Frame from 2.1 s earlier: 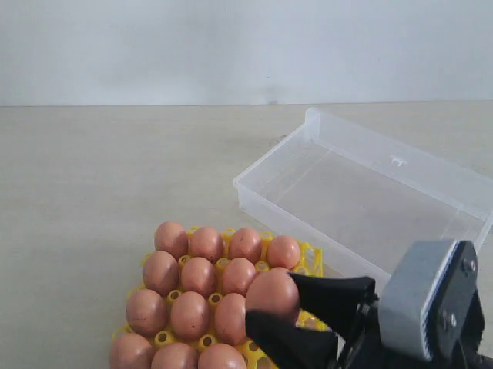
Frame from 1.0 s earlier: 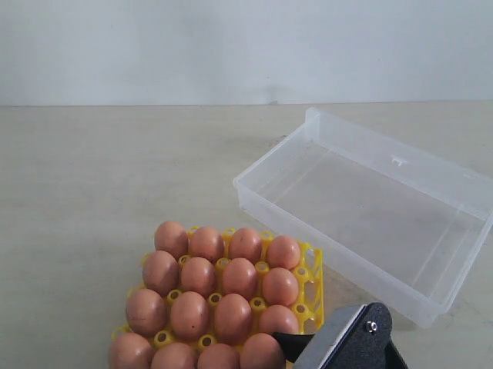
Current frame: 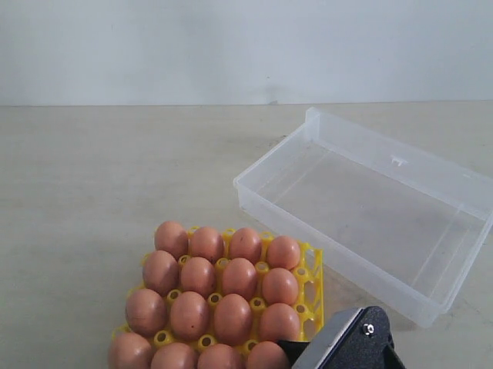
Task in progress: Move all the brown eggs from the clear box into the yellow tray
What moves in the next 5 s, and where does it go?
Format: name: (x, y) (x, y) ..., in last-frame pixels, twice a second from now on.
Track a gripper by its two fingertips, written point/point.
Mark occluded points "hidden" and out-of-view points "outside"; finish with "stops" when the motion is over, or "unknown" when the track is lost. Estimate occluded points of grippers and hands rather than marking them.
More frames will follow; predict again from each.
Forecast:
brown egg: (268, 361) (276, 364) (288, 361) (292, 361) stops
robot's right gripper: outside/(277, 358) outside/(283, 366) outside/(296, 354) outside/(296, 340) (251, 358)/(298, 316) (244, 310)/(294, 268) (444, 16)/(448, 14) outside outside outside outside

